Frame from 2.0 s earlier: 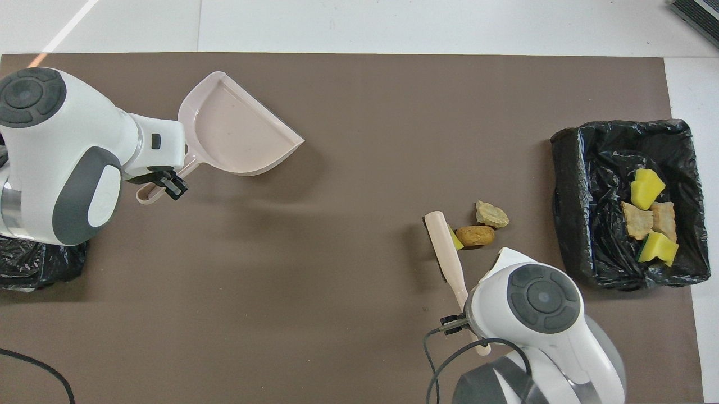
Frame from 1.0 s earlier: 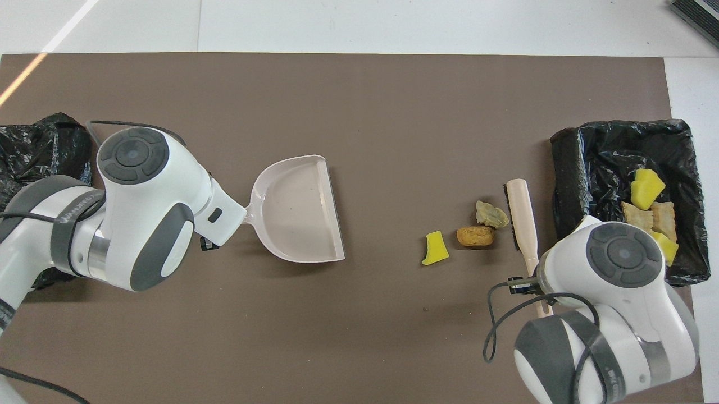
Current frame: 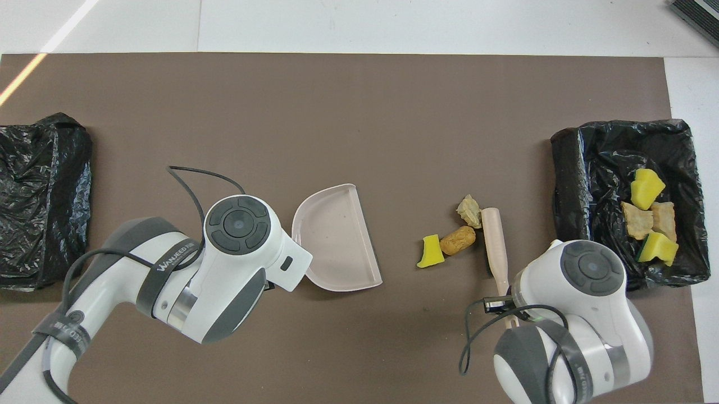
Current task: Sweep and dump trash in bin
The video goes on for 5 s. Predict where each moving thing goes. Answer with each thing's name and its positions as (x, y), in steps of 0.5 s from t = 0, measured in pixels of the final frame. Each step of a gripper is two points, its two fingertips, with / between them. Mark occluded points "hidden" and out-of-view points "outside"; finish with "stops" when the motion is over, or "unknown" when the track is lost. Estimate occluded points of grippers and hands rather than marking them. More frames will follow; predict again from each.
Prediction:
pale pink dustpan: (328, 240) (337, 254) (342, 253) (342, 249) (337, 233) (332, 216) (321, 202) (322, 204) (331, 219) stops
beige hand brush: (499, 266) (452, 274) (418, 289) (388, 303) (391, 292) (429, 262) (470, 222) (482, 198) (451, 217) (403, 246) (401, 255)
yellow-green sponge piece: (430, 251) (411, 256) (386, 262) (361, 269) (354, 256) (348, 240) (338, 225) (339, 228) (348, 242) (354, 252) (344, 251)
brown oval nugget: (457, 240) (432, 240) (400, 235) (373, 228) (365, 214) (358, 197) (347, 180) (347, 183) (352, 197) (351, 200) (344, 197)
tan bread piece: (470, 211) (449, 202) (446, 200) (445, 199) (445, 199) (445, 199) (445, 199) (441, 200) (422, 208) (373, 224) (352, 225)
robot's left gripper: (265, 262)/(262, 248) (276, 278)/(273, 263) (283, 281)/(280, 266) (285, 270)/(283, 255) (274, 253)/(271, 239) (273, 239)/(271, 225) (256, 224)/(253, 209) (256, 228)/(253, 213) (269, 246)/(265, 232) (277, 251)/(273, 237) (281, 253)/(277, 238)
robot's right gripper: (514, 308)/(502, 309) (454, 313)/(442, 310) (424, 317)/(413, 314) (394, 345)/(381, 344) (396, 336)/(384, 339) (455, 302)/(444, 307) (494, 254)/(482, 258) (502, 226)/(491, 230) (468, 253)/(457, 256) (418, 286)/(406, 289) (394, 311)/(381, 315)

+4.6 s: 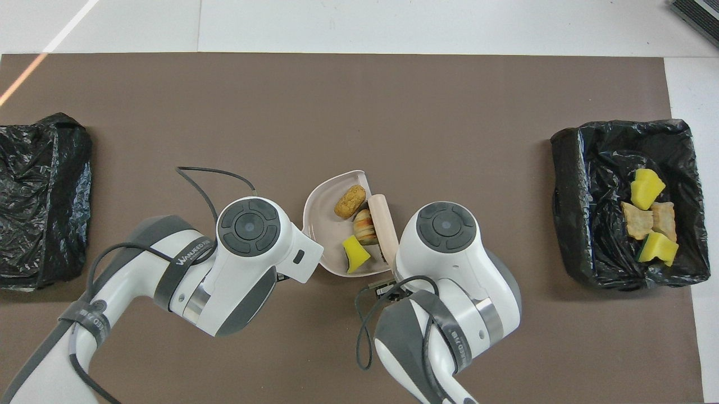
pale pink dustpan: (339, 227) (333, 222) (327, 216) (298, 197) (259, 176) (175, 159) (68, 196) (4, 225) (0, 207) hidden hidden
beige hand brush: (394, 251) (402, 256) (410, 260) (419, 257) (407, 271) (348, 294) (316, 334) (337, 345) (340, 342) (341, 335) (338, 336)
yellow-green sponge piece: (355, 254) (341, 250) (328, 247) (299, 227) (260, 210) (175, 198) (72, 231) hidden hidden hidden hidden
brown oval nugget: (351, 201) (343, 196) (336, 191) (309, 170) (271, 148) (188, 128) (89, 163) (7, 193) hidden hidden (1, 183)
tan bread piece: (365, 227) (349, 224) (333, 222) (307, 202) (269, 183) (186, 167) (84, 201) (3, 229) hidden hidden (14, 214)
robot's left gripper: (279, 253)/(275, 238) (280, 251)/(277, 237) (266, 240)/(263, 226) (233, 218)/(230, 204) (191, 200)/(189, 185) (92, 183)/(90, 166) outside outside outside outside outside
robot's right gripper: (412, 292)/(399, 295) (395, 312)/(383, 316) (428, 308)/(414, 310) (435, 304)/(422, 305) (419, 313)/(405, 313) (353, 343)/(339, 342) (321, 380)/(308, 380) (344, 391)/(331, 391) (346, 384)/(333, 384) (347, 378)/(334, 378) (347, 379)/(328, 378)

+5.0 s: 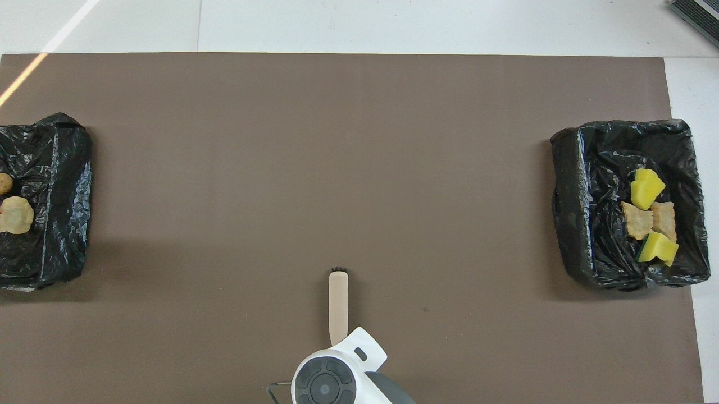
pale pink dustpan: hidden hidden hidden (17, 186) (66, 189) (139, 172) (200, 147) (266, 142) (321, 149) (345, 160) (348, 163)
robot's left gripper: outside outside outside outside outside (69, 208)/(61, 194) (163, 196)/(149, 188) (245, 195)/(230, 190) (325, 207)/(310, 205) (356, 215)/(334, 215) (322, 180)/(278, 185)
robot's right gripper: (347, 379)/(329, 378) (354, 357)/(309, 354) (401, 315)/(350, 304) (546, 247)/(488, 235) (620, 193)/(557, 187) (646, 197)/(581, 194) (654, 193)/(591, 188) (651, 192)/(589, 191) stops

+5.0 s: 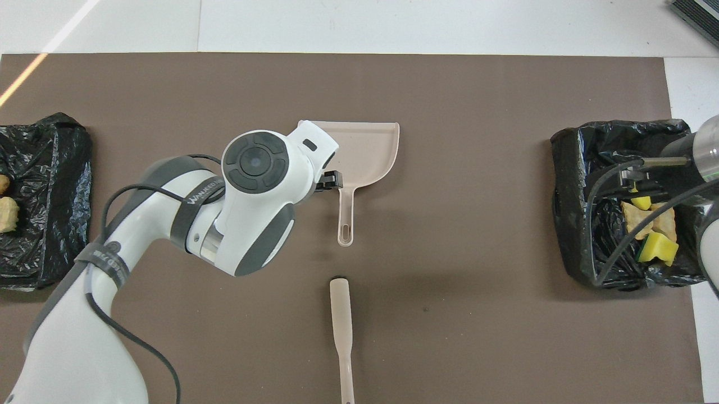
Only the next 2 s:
robot's left gripper: (326, 183)/(282, 187) (231, 139)/(183, 143) (137, 144)/(85, 141) (83, 182)/(20, 177) (74, 206)/(9, 198)

